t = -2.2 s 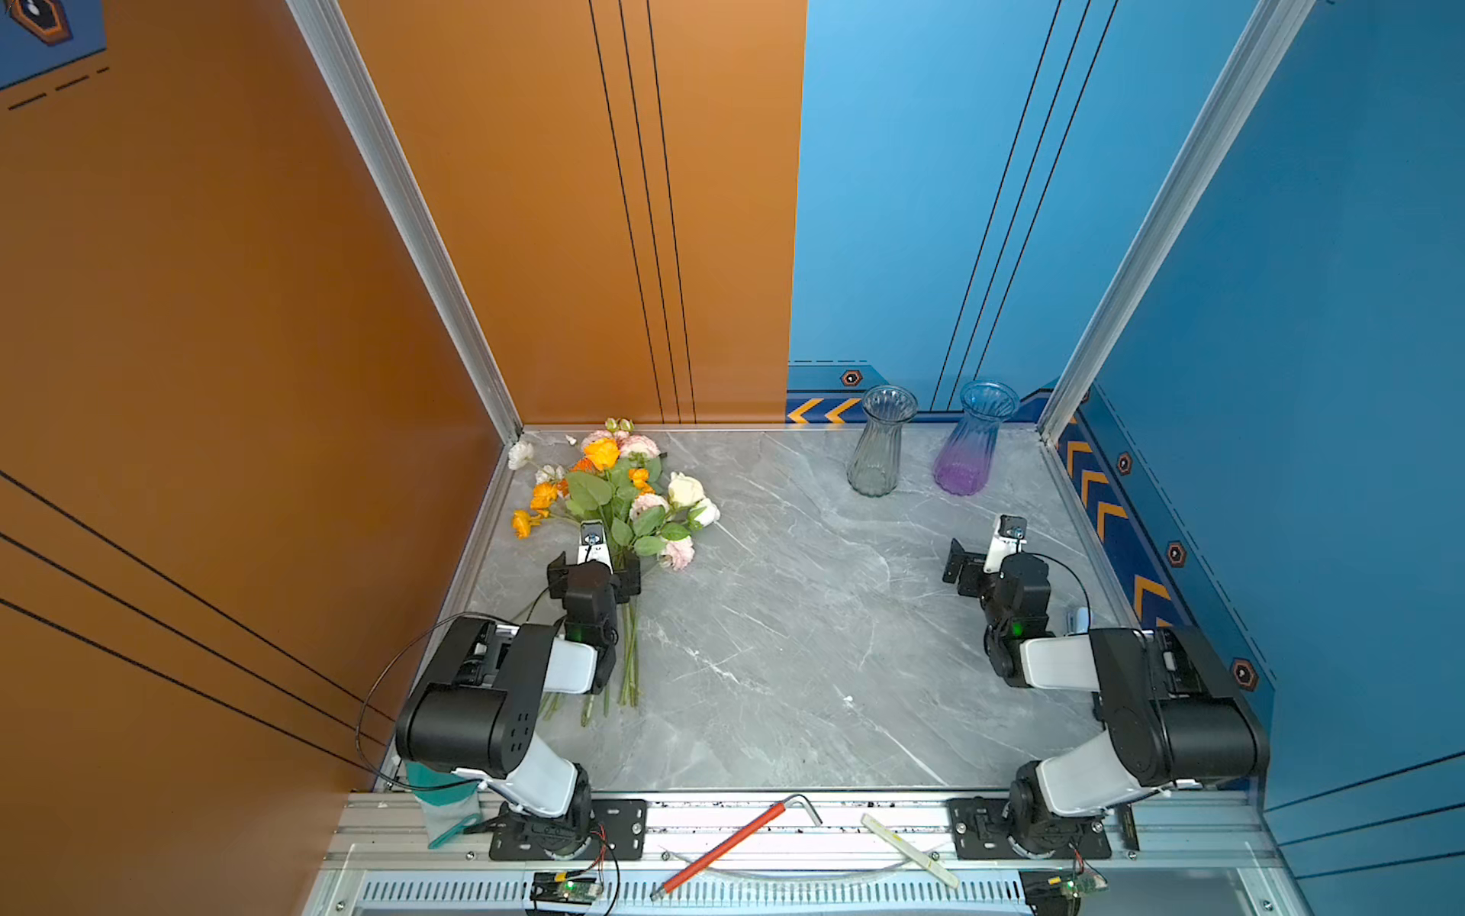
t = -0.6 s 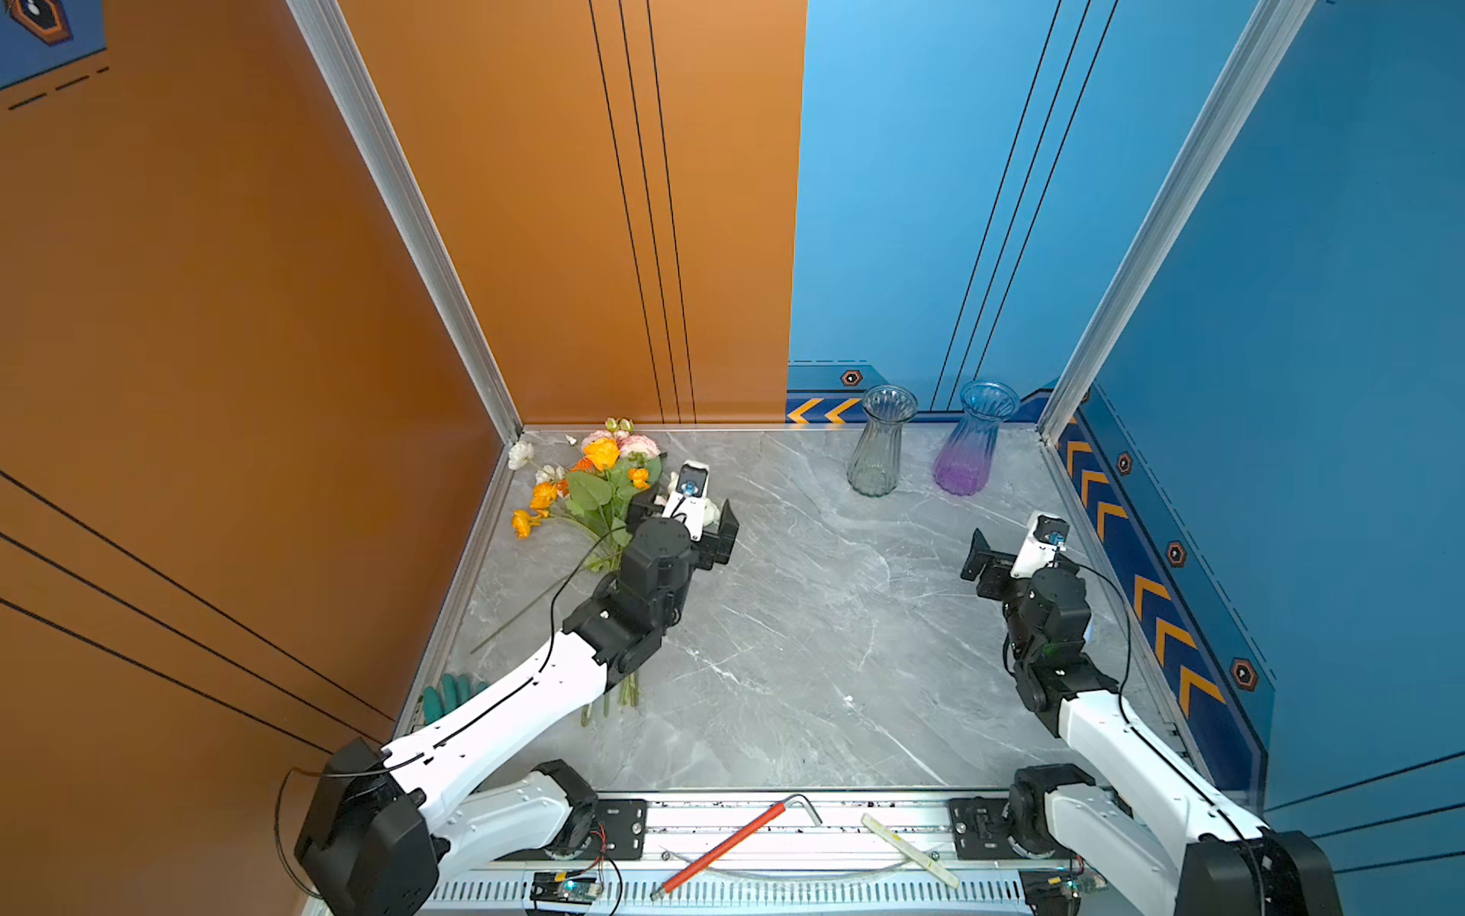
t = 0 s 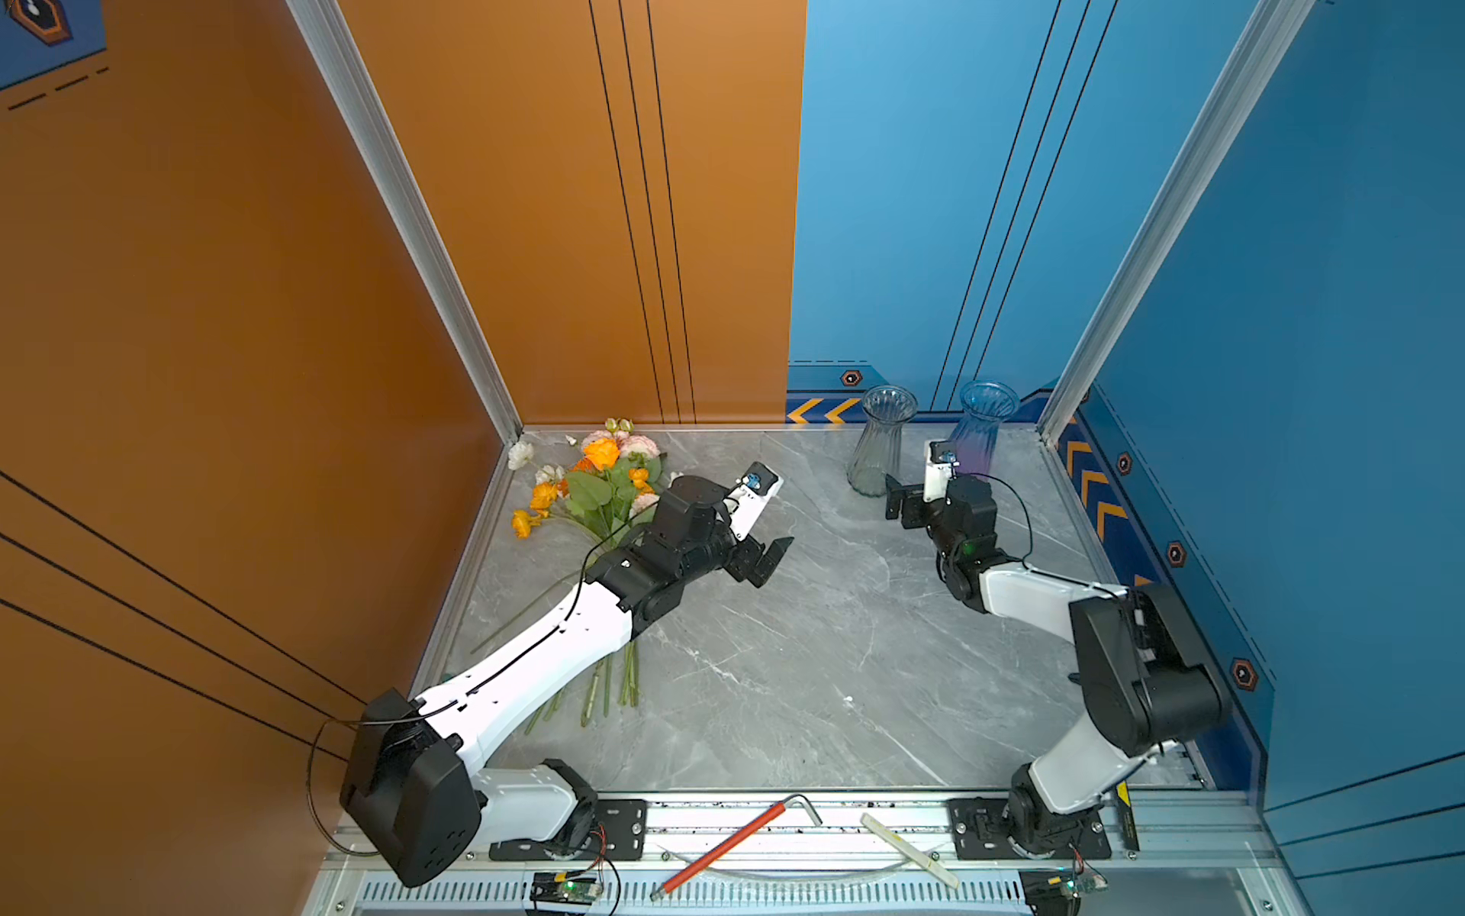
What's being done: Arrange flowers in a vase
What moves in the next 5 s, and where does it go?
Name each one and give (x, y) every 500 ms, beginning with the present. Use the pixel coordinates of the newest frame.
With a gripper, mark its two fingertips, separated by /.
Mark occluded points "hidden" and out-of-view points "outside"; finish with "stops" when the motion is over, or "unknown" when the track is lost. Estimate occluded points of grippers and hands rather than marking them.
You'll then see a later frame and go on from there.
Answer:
smoky gray glass vase: (879, 442) (879, 442) (879, 442) (879, 442) (877, 443) (860, 455) (805, 508) (790, 556) (792, 577) stops
robot's left gripper: (744, 497)/(790, 539) (720, 478)/(768, 508) (723, 478)/(771, 507) (724, 480)/(771, 507) (725, 481)/(772, 508) (722, 480)/(769, 506) (674, 469)/(728, 484) (638, 576)/(698, 592) (651, 602)/(709, 624) (644, 606)/(702, 629) (637, 583)/(697, 607)
robot's right gripper: (889, 477)/(944, 472) (855, 434)/(906, 427) (852, 421)/(903, 416) (865, 413)/(902, 411) (867, 416)/(900, 414) (850, 430)/(883, 424) (783, 483)/(818, 465) (756, 562)/(790, 537) (775, 565)/(811, 545) (773, 565)/(809, 547) (772, 564)/(827, 538)

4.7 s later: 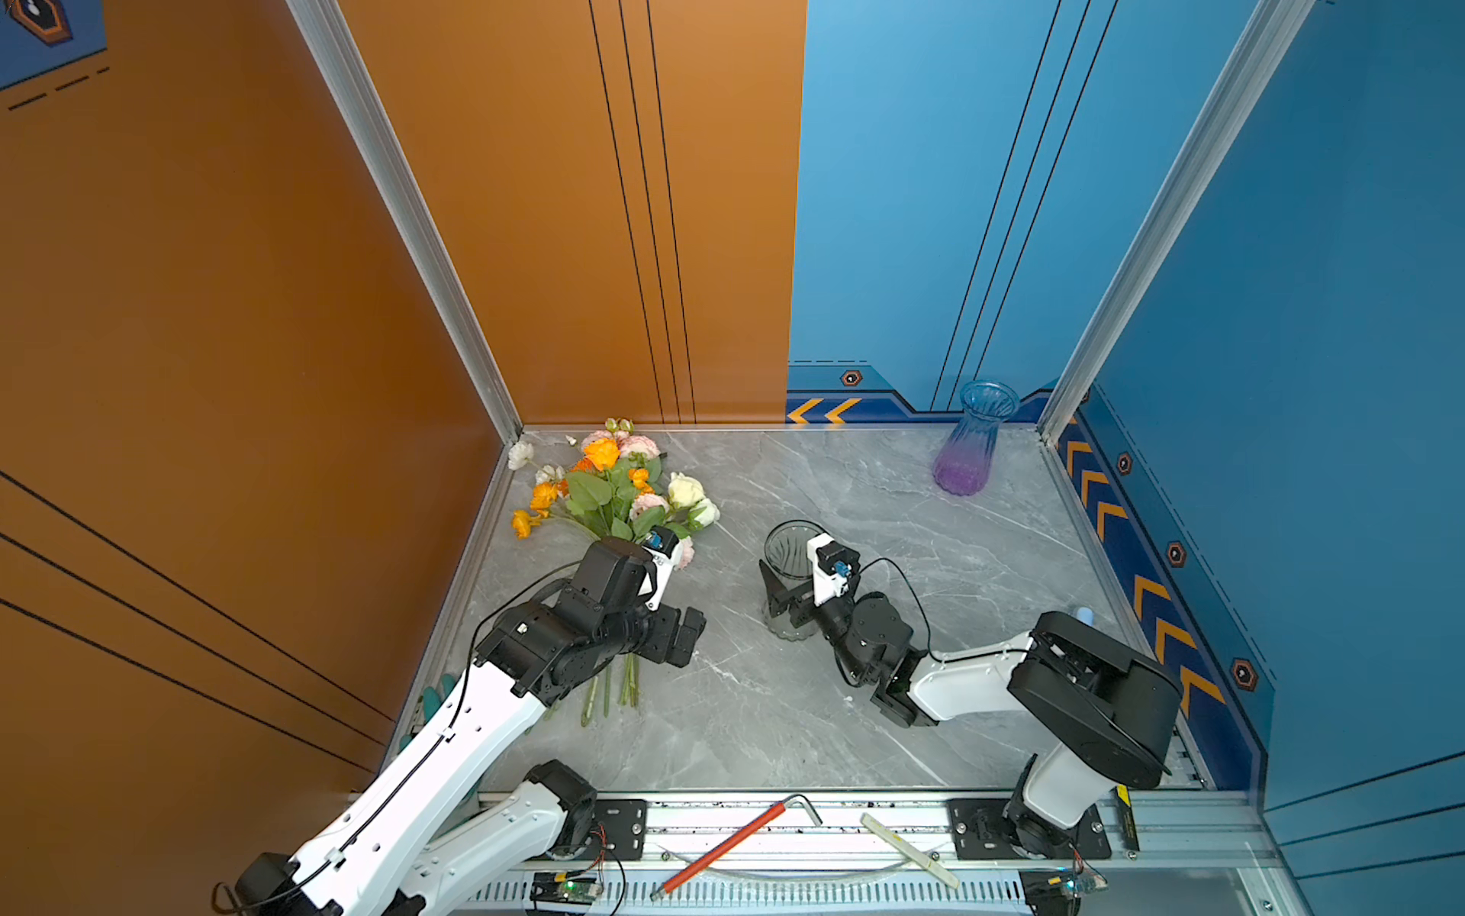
pink flower stem with two blooms: (652, 572) (652, 572) (652, 572) (652, 572) (652, 572) (652, 572) (652, 572) (649, 566) (648, 550) (655, 531) (663, 506)
small white rose: (645, 577) (645, 577) (645, 577) (645, 577) (645, 577) (645, 577) (645, 577) (642, 573) (644, 561) (655, 547) (666, 523)
robot's left gripper: (645, 601)/(703, 625) (608, 560)/(660, 578) (592, 558)/(624, 570) (585, 568)/(604, 576) (609, 612)/(626, 620) (611, 595)/(625, 602) (612, 600)/(625, 607) (616, 600)/(620, 603) (632, 588)/(634, 589) (646, 562)/(648, 562) (647, 538)/(649, 539)
robot's right gripper: (763, 561)/(817, 536) (804, 586)/(859, 557) (833, 599)/(886, 561) (713, 646)/(754, 579) (694, 697)/(724, 631) (690, 693)/(720, 630) (691, 689)/(722, 627) (692, 687)/(723, 626) (706, 676)/(738, 618) (709, 666)/(743, 606) (709, 667)/(743, 606)

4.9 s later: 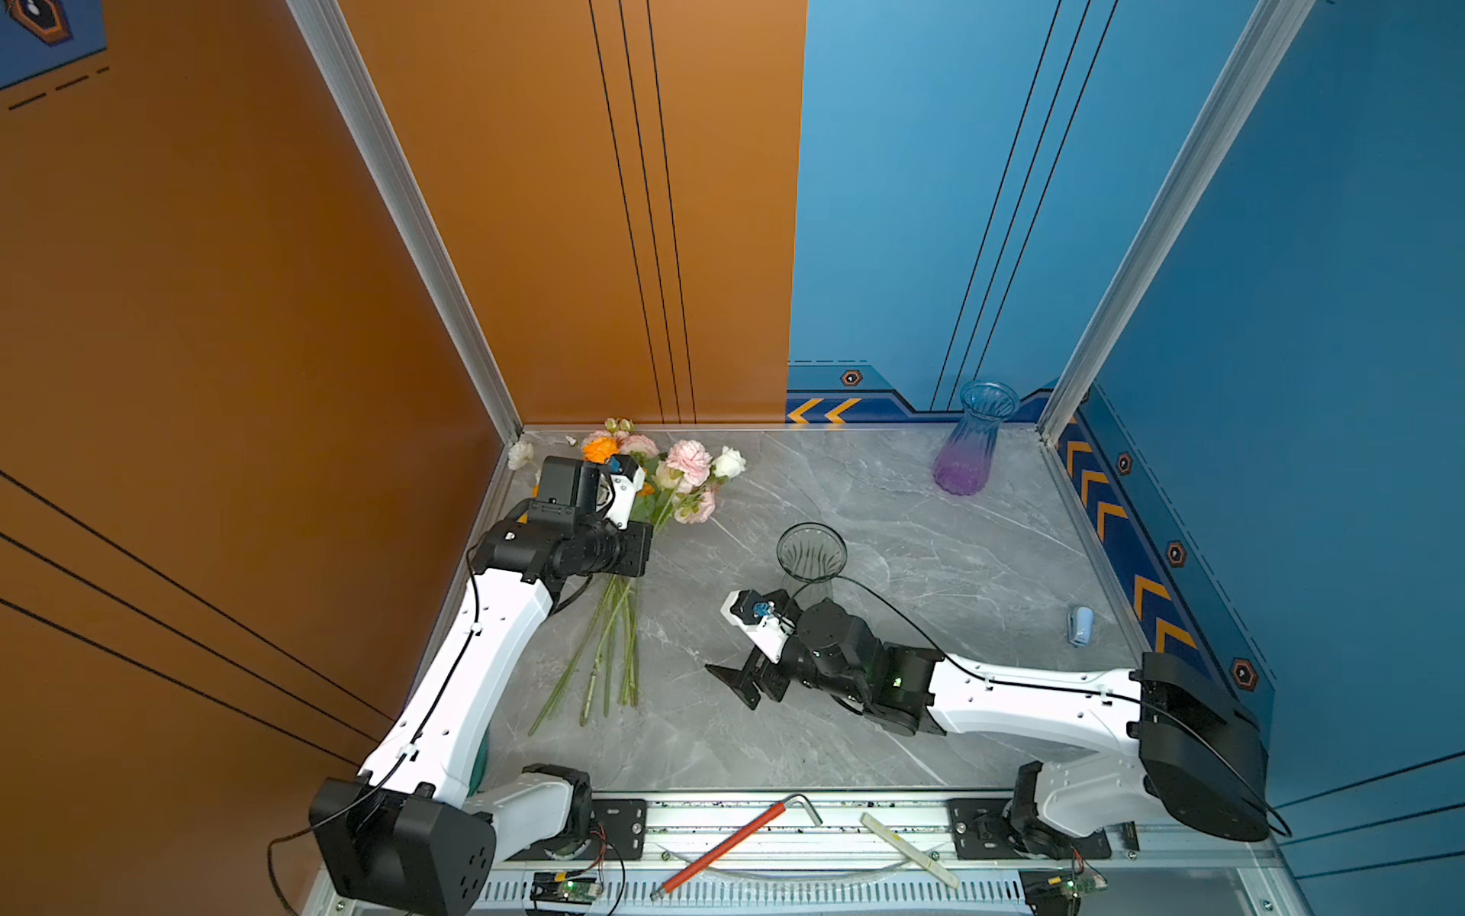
pink flower stem with two blooms: (659, 515) (678, 468) (664, 474) (652, 499) (688, 499) (726, 433) (805, 389) (863, 380) (862, 424) (853, 477) (849, 492)
small white rose: (664, 534) (677, 478) (675, 467) (656, 485) (675, 518) (681, 525) stops
robot's left gripper: (646, 544)/(648, 544) (662, 499)/(664, 499) (663, 504)/(665, 504) (639, 518)/(640, 517) (690, 520)/(691, 519) (704, 480)/(706, 480) (777, 448)/(779, 449) (827, 446)/(829, 447) (834, 483)/(836, 484) (813, 511)/(820, 516) (764, 503)/(790, 518)
robot's right gripper: (709, 666)/(743, 606) (720, 652)/(756, 594) (737, 625)/(775, 569) (735, 628)/(772, 573) (736, 627)/(773, 572) (756, 621)/(796, 567) (836, 560)/(889, 523) (860, 576)/(909, 551) (846, 583)/(888, 552) stops

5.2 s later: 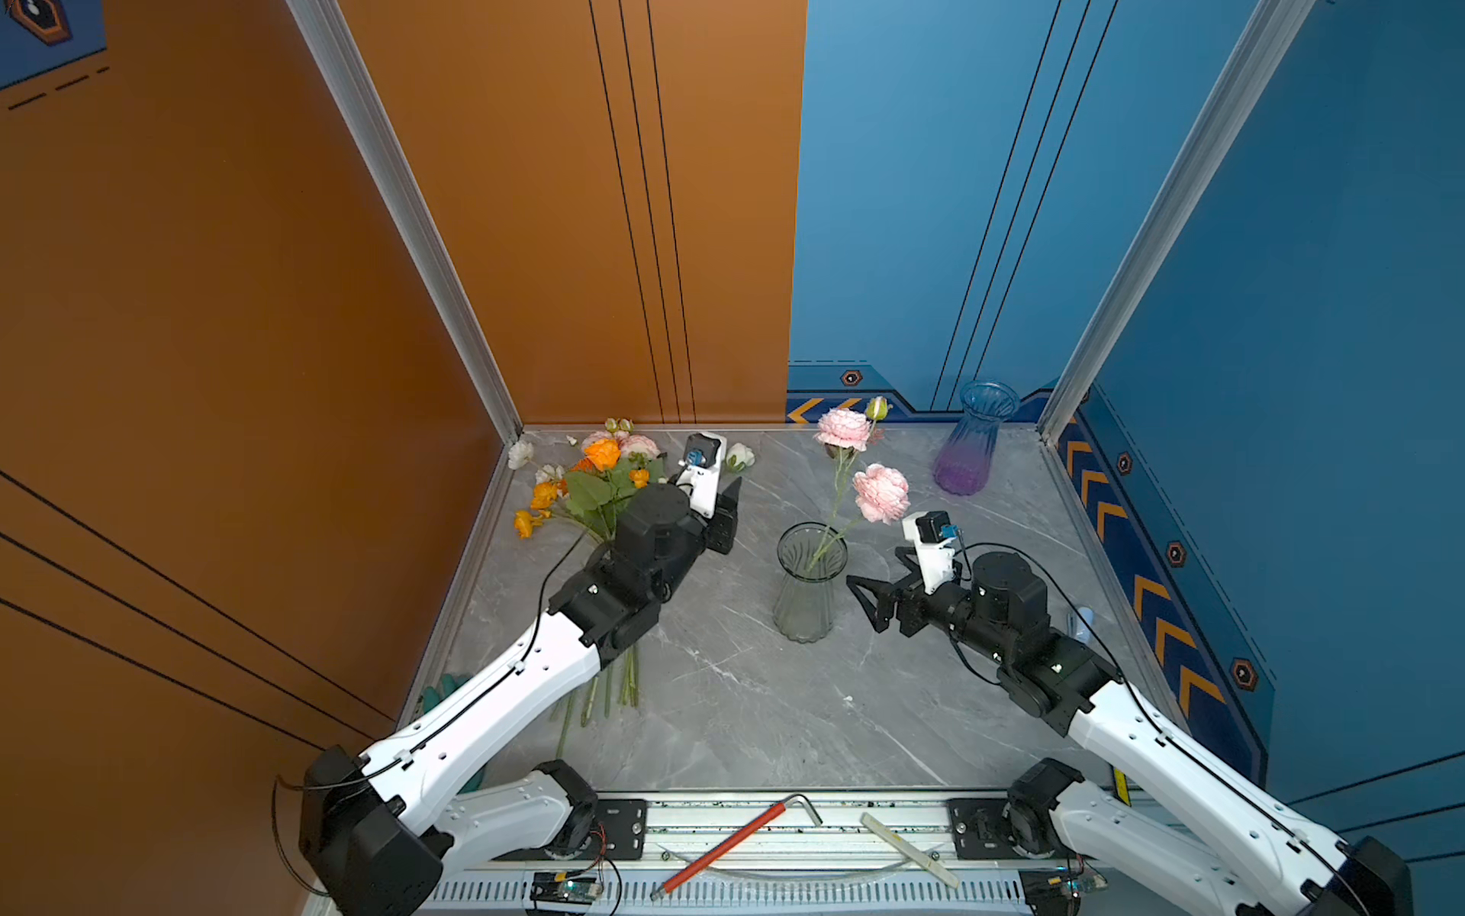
small white rose: (682, 527) (682, 527) (682, 527) (682, 527) (682, 527) (682, 525) (693, 464) (724, 411) (771, 395) (810, 431) (807, 489)
robot's left gripper: (711, 472)/(740, 482) (672, 525)/(689, 532) (687, 518)/(703, 526) (677, 520)/(690, 527) (682, 517)/(694, 523) (690, 522)/(692, 523) (693, 467)/(695, 468) (728, 434)/(731, 434) (811, 403)/(814, 404) (825, 474)/(828, 476) (819, 518)/(823, 519)

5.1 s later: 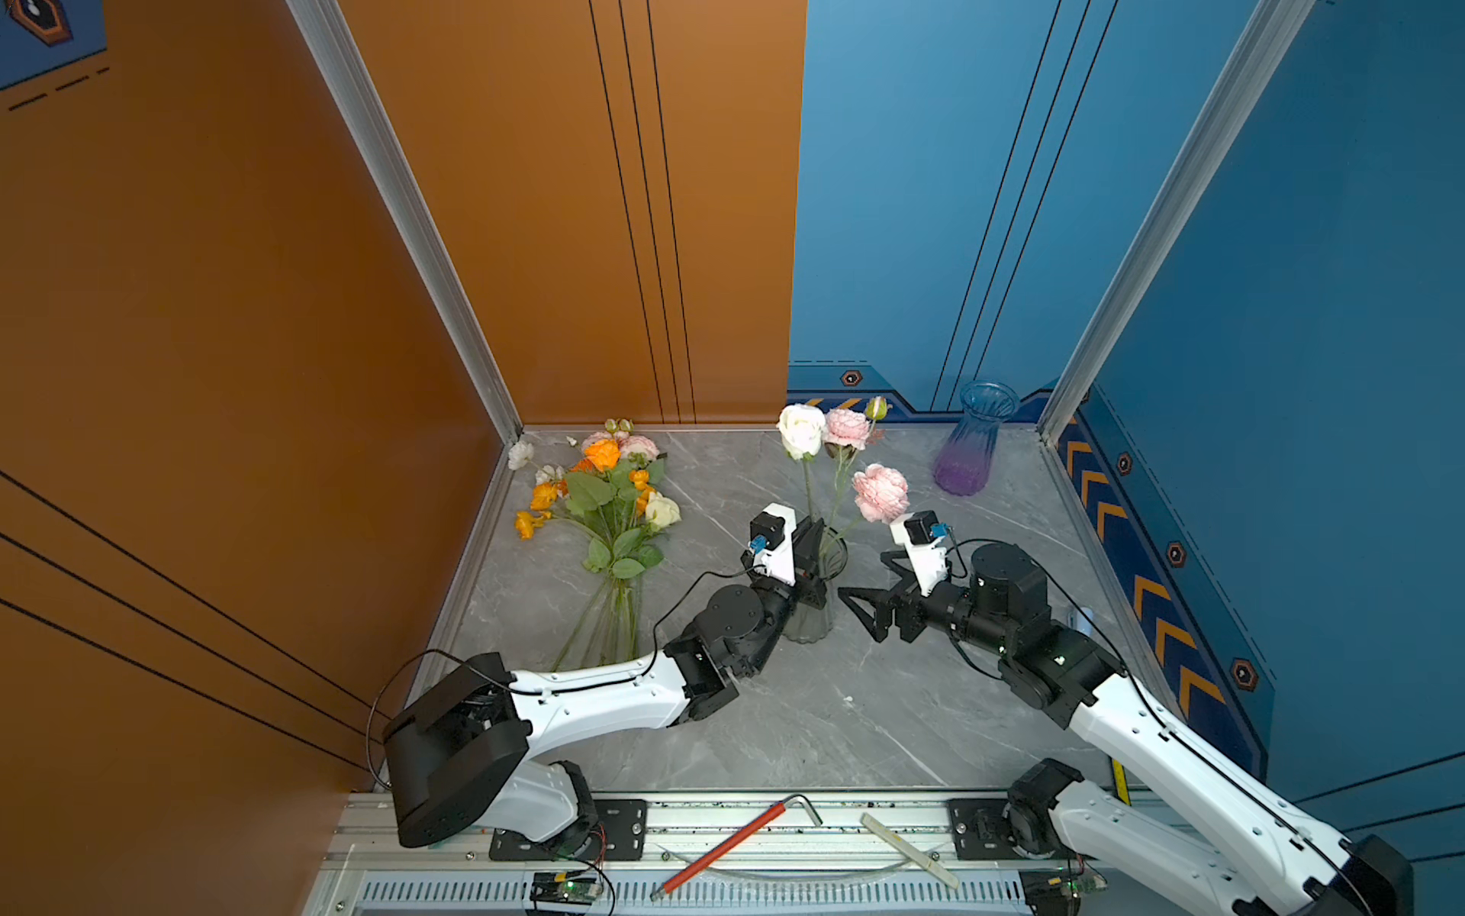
small white rose: (806, 495) (767, 473) (787, 467) stops
large cream rose with leaves: (618, 572) (618, 572) (618, 572) (618, 572) (618, 572) (618, 572) (617, 571) (612, 556) (611, 492) (657, 385) (758, 406)
robot's left gripper: (814, 518)/(823, 522) (784, 519)/(816, 528) (704, 504)/(739, 513) (577, 540)/(609, 538) (582, 595)/(600, 595) (586, 588)/(605, 591) (580, 596)/(597, 597) (592, 594)/(594, 594) (589, 540)/(592, 541) (664, 449)/(668, 449) (740, 439)/(745, 441)
robot's right gripper: (840, 592)/(880, 559) (839, 592)/(880, 559) (835, 600)/(873, 564) (827, 612)/(863, 570) (821, 621)/(854, 577) (821, 621)/(854, 576) (821, 621)/(854, 576) (821, 621)/(854, 577) (826, 618)/(861, 573) (835, 607)/(871, 564) (841, 603)/(878, 561)

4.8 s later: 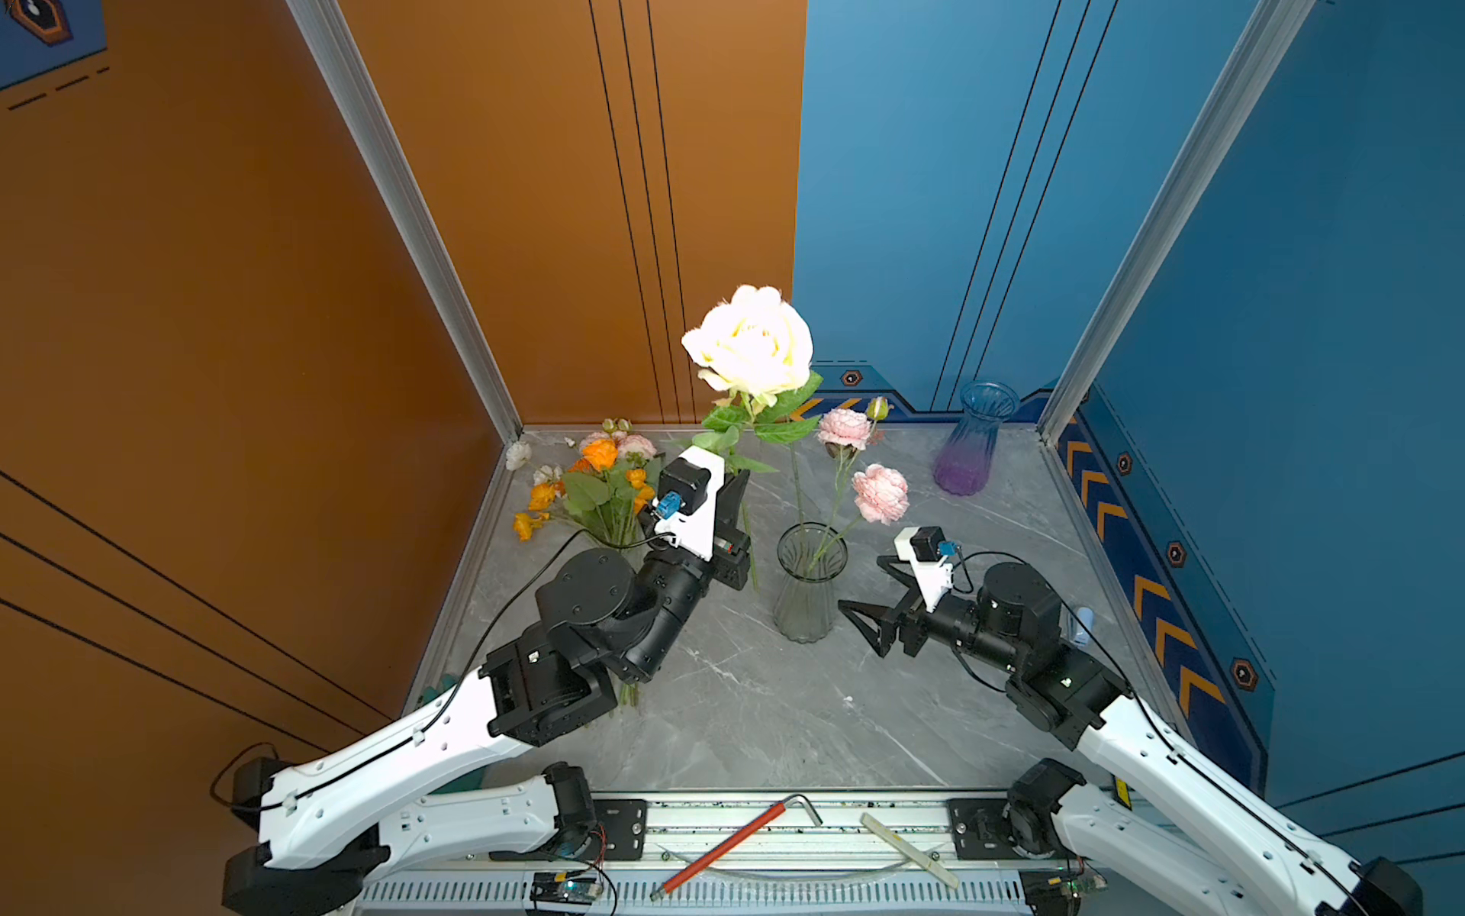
large cream rose with leaves: (751, 412) (771, 394) (795, 433) (819, 471) (795, 494) (743, 498) (742, 463) stops
robot's left gripper: (741, 468)/(745, 470) (777, 428)/(781, 430) (777, 462)/(781, 464) (809, 507)/(812, 508) (802, 535)/(823, 541) (758, 526)/(797, 535) (701, 529)/(743, 540) (615, 580)/(638, 580) (628, 589)/(645, 588) (637, 569)/(651, 569) (632, 572)/(645, 571)

